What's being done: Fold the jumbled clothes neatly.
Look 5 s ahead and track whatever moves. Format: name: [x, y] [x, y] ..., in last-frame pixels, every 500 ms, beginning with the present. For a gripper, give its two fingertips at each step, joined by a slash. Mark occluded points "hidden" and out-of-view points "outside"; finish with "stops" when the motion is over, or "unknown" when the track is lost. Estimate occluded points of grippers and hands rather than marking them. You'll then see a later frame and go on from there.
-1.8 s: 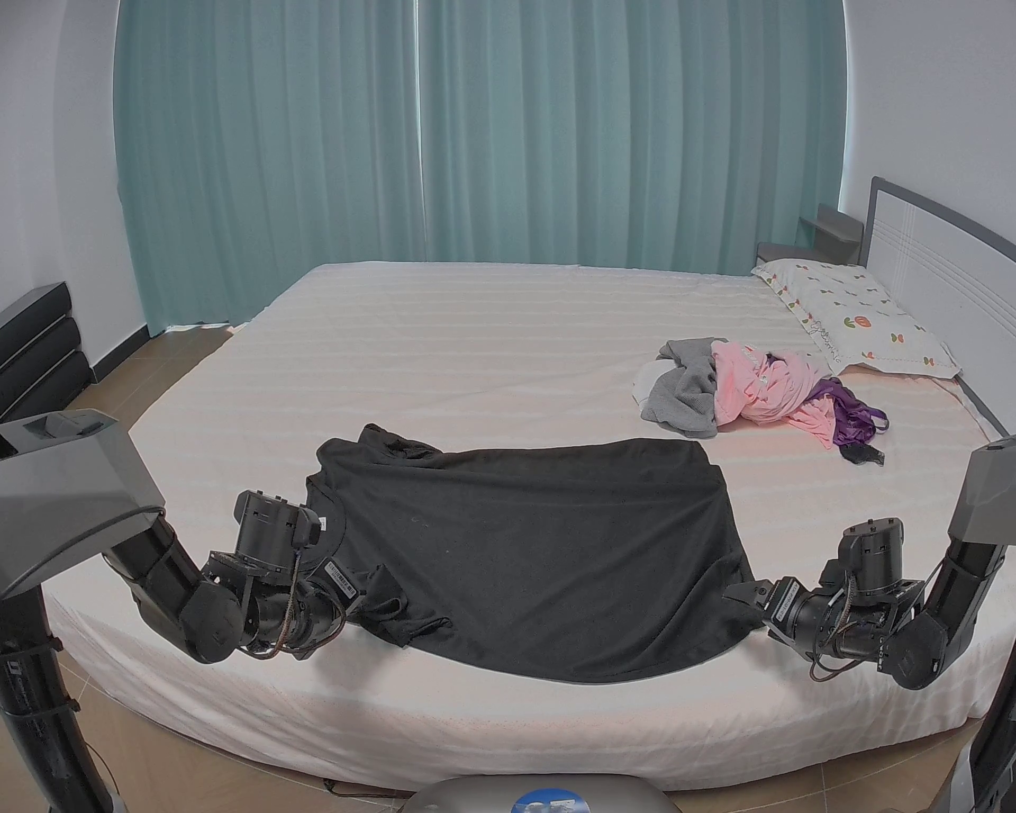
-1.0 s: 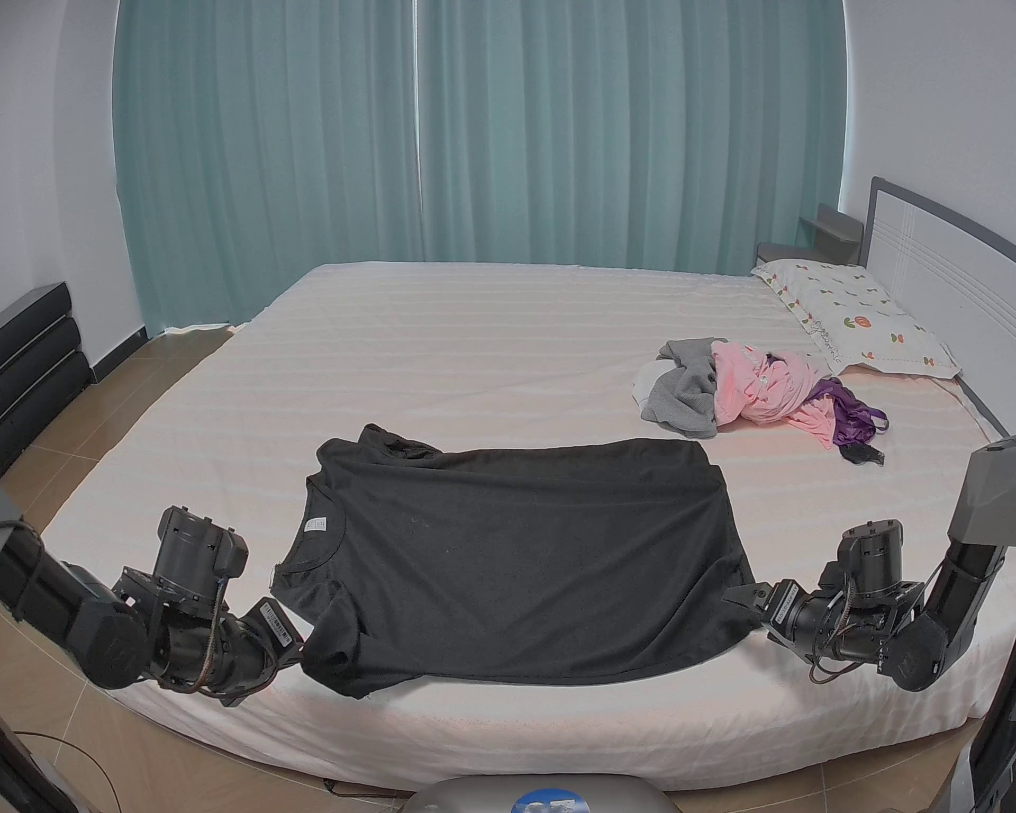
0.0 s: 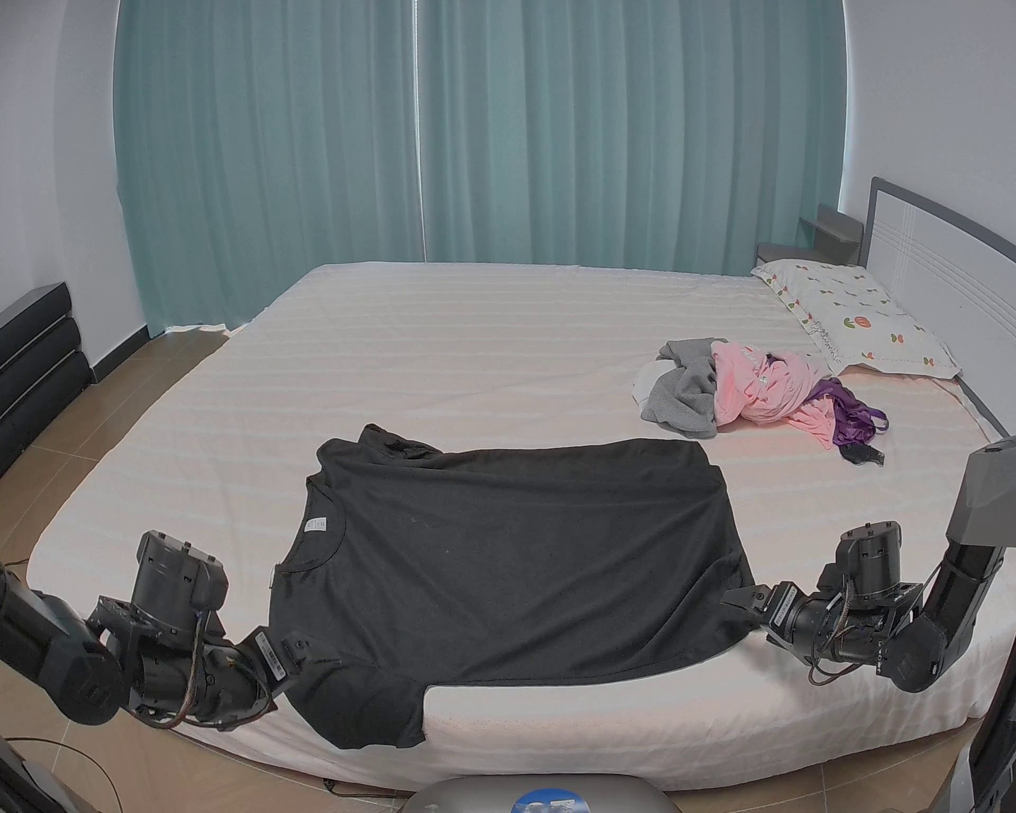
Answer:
black T-shirt: [506, 572] [506, 572] [506, 572] [510, 574] [513, 576] [513, 576] [515, 576] [524, 580] [526, 596] [528, 613] [529, 619]
robot's left gripper: [274, 703]/[334, 656] [272, 655]/[323, 602] [275, 667]/[325, 615] [274, 669]/[324, 617] [273, 675]/[324, 623] [273, 669]/[323, 616] [268, 659]/[316, 604] [264, 655]/[311, 598] [267, 642]/[311, 582] [273, 592]/[315, 528] [310, 488]/[350, 427]
robot's right gripper: [726, 598]/[770, 636] [731, 601]/[774, 638] [740, 611]/[763, 630] [778, 643]/[781, 645] [792, 664]/[795, 666] [763, 612]/[809, 645] [754, 597]/[800, 630] [754, 597]/[800, 630] [754, 596]/[800, 631] [753, 588]/[798, 625] [746, 571]/[789, 610]

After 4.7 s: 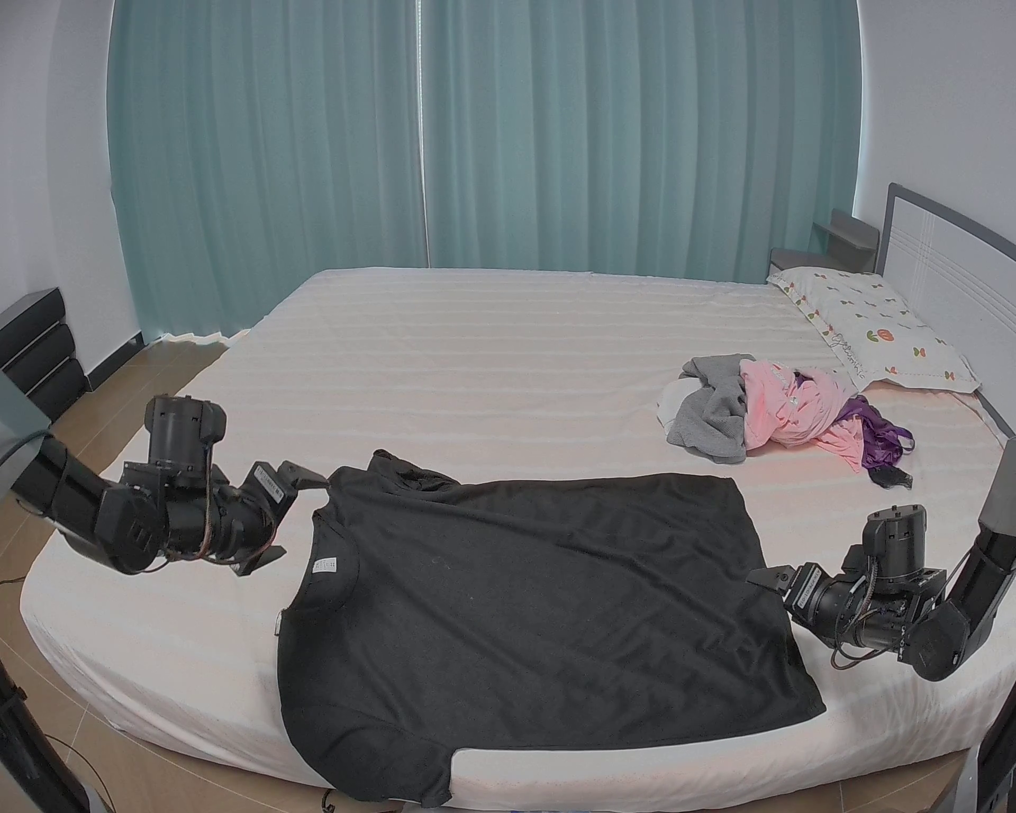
black T-shirt: [529, 619] [529, 619] [529, 619] [529, 619] [529, 619] [529, 619] [529, 619] [529, 612] [529, 601] [529, 590] [528, 586]
robot's left gripper: [284, 548]/[325, 483] [322, 467]/[362, 411] [315, 475]/[359, 434] [329, 478]/[354, 458] [326, 460]/[329, 458] [324, 460]/[326, 458] [322, 462]/[324, 459] [322, 463]/[325, 460] [323, 455]/[325, 453] [322, 420]/[324, 418] [322, 394]/[324, 391]
robot's right gripper: [751, 578]/[795, 616] [742, 570]/[786, 609] [737, 572]/[781, 610] [726, 561]/[770, 598] [709, 508]/[753, 546] [704, 455]/[744, 493] [704, 452]/[742, 488] [707, 459]/[741, 491] [732, 459]/[734, 461] [753, 428]/[755, 430] [764, 405]/[766, 408]

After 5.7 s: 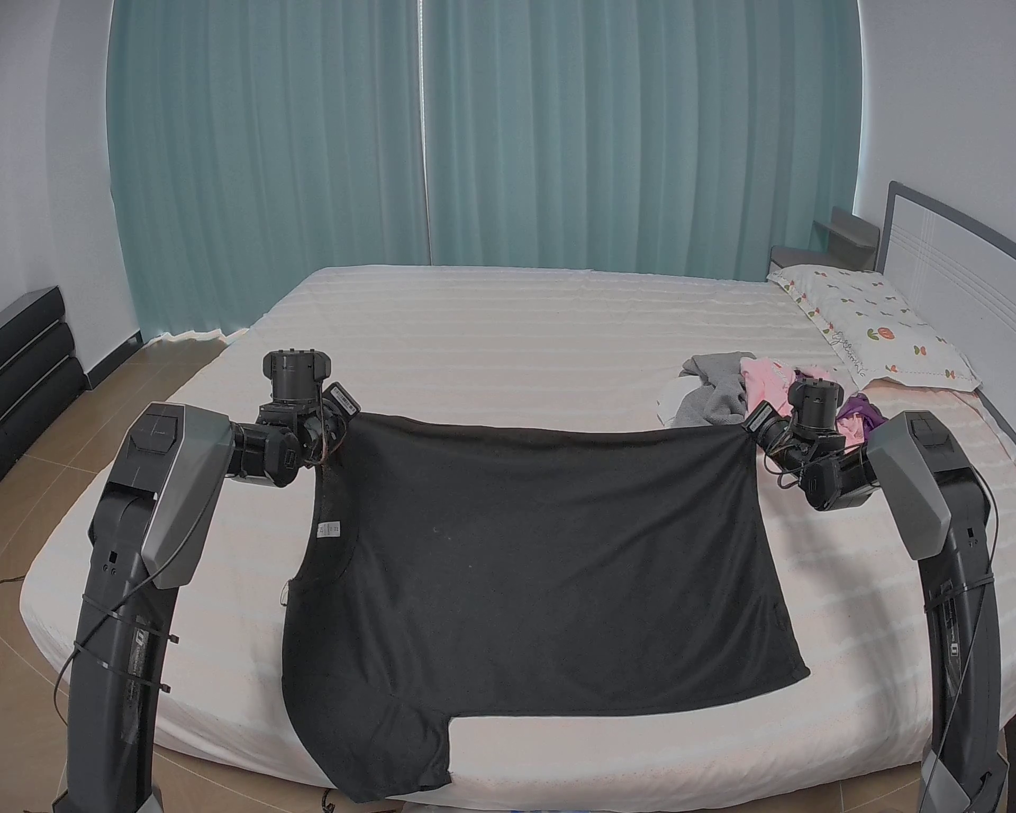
robot's left gripper: [332, 412]/[335, 410] [328, 446]/[349, 426] [306, 470]/[350, 429] [279, 531]/[329, 486] [263, 618]/[316, 566] [290, 653]/[342, 605] [289, 672]/[345, 645] [297, 670]/[352, 645] [318, 670]/[321, 669] [302, 656]/[305, 655] [294, 660]/[297, 658]
robot's right gripper: [754, 423]/[756, 425] [745, 437]/[751, 443] [737, 437]/[772, 474] [747, 487]/[786, 524] [753, 556]/[797, 587] [753, 570]/[797, 600] [748, 577]/[793, 606] [746, 579]/[791, 609] [746, 581]/[791, 610] [751, 589]/[796, 619] [760, 608]/[801, 647]

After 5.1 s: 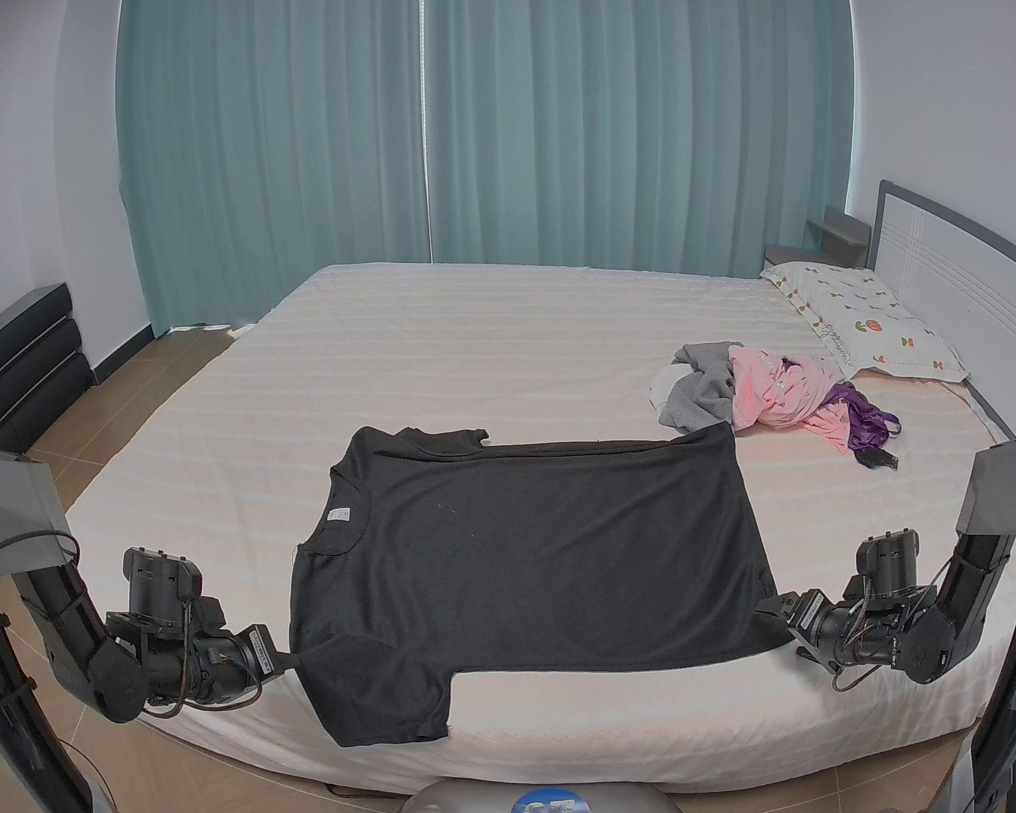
black T-shirt: [522, 565] [522, 566] [522, 567] [524, 572] [526, 581] [528, 593] [534, 599] stops
robot's left gripper: [294, 660]/[297, 658] [294, 661]/[297, 659] [291, 671]/[294, 669] [283, 674]/[286, 672] [277, 689]/[280, 688] [268, 713]/[271, 712] [261, 735]/[265, 734] [274, 715]/[277, 714] [286, 715]/[348, 700] [296, 720]/[362, 718] [305, 707]/[363, 705]
robot's right gripper: [760, 609]/[800, 649] [780, 629]/[787, 636] [789, 636]/[792, 638] [803, 643]/[806, 645] [813, 651]/[815, 653] [820, 660]/[823, 662] [831, 666]/[833, 668] [825, 664]/[828, 666] [818, 661]/[820, 662] stops

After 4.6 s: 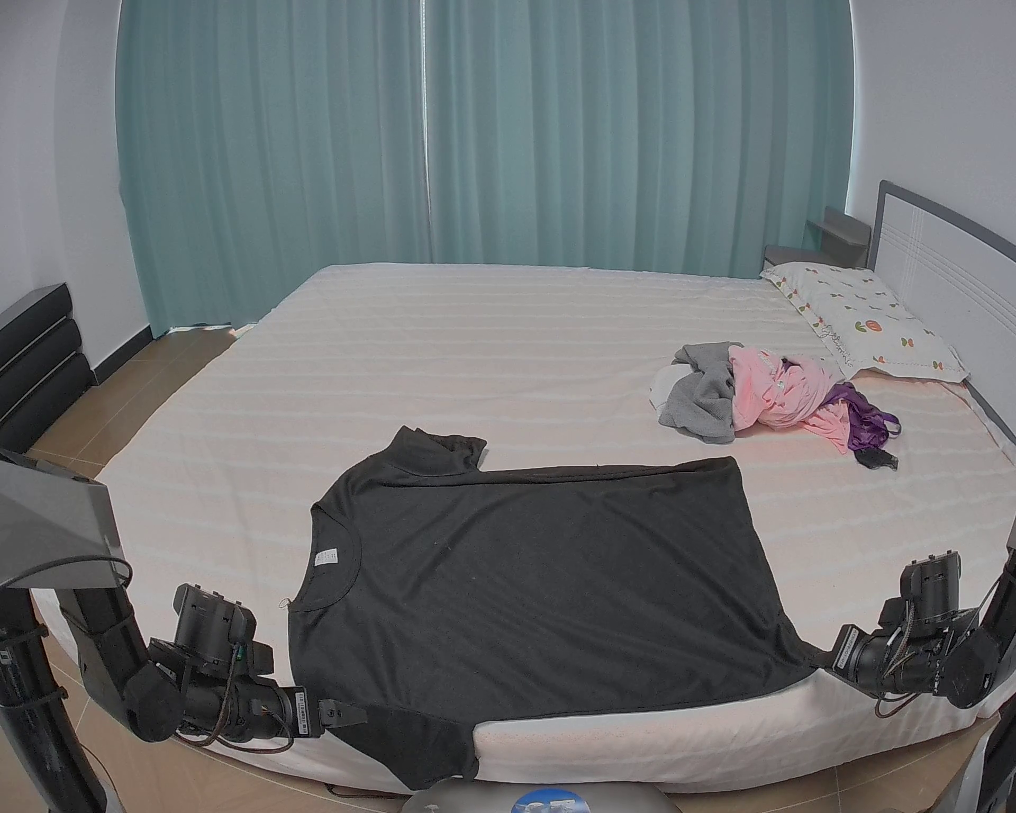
robot's left gripper: [298, 716]/[364, 714] [313, 708]/[353, 707] [312, 709]/[316, 708] [281, 714]/[284, 714] [280, 706]/[303, 704] [302, 712]/[364, 707] [307, 707]/[368, 702] [317, 718]/[320, 717] [299, 712]/[302, 712] [285, 707]/[288, 706] [284, 654]/[287, 652]
robot's right gripper: [817, 661]/[819, 662] [817, 657]/[819, 659] [815, 657]/[817, 659] [816, 667]/[819, 669] [815, 668]/[818, 669] [814, 667]/[817, 668] [814, 667]/[817, 668] [814, 667]/[816, 668] [815, 669]/[817, 671] [815, 670]/[817, 672] [812, 629]/[815, 630]

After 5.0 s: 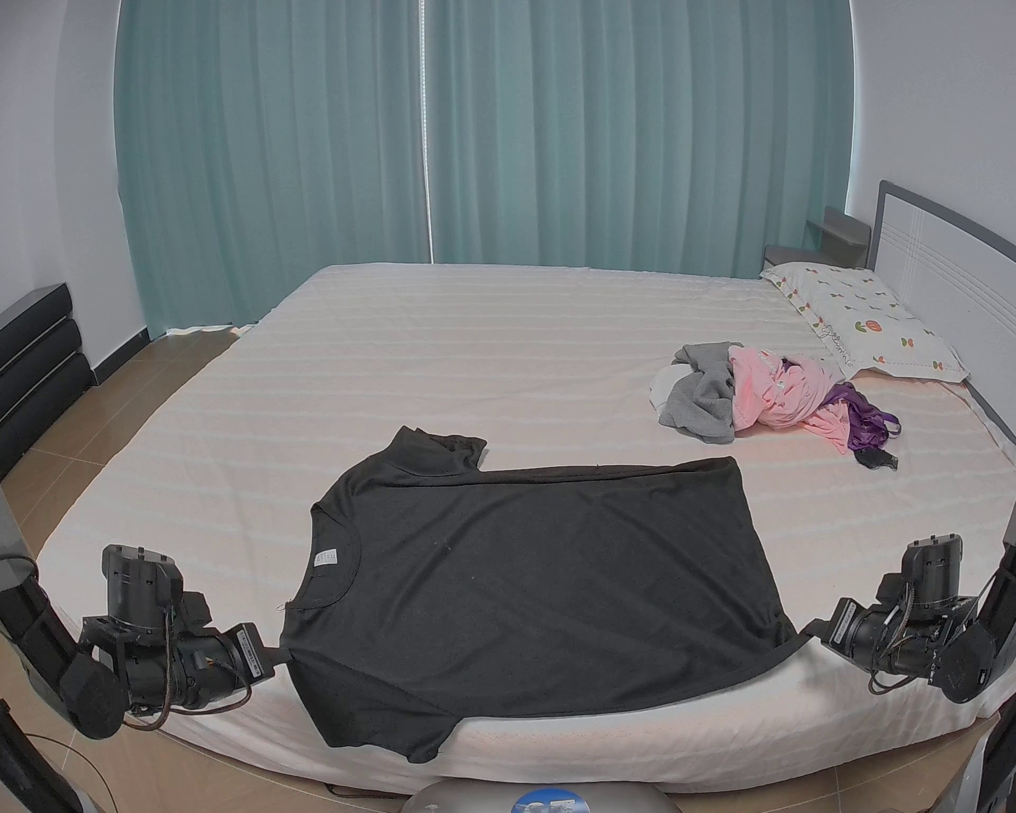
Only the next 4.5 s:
black T-shirt: [530, 592] [530, 568] [529, 557] [529, 547] [529, 545] [529, 543] [529, 543] [529, 546] [529, 553] [529, 561]
robot's left gripper: [284, 654]/[287, 652] [281, 588]/[284, 586] [268, 558]/[271, 555] [280, 531]/[283, 528] [298, 533]/[301, 530] [308, 542]/[313, 536] [278, 563]/[319, 509] [265, 583]/[300, 518] [266, 590]/[301, 525] [290, 596]/[331, 538]
robot's right gripper: [812, 629]/[815, 630] [805, 574]/[807, 576] [791, 540]/[793, 542] [770, 514]/[772, 516] [751, 520]/[753, 522] [728, 519]/[756, 541] [731, 498]/[771, 543] [746, 523]/[781, 574] [740, 535]/[774, 586] [734, 540]/[770, 591]

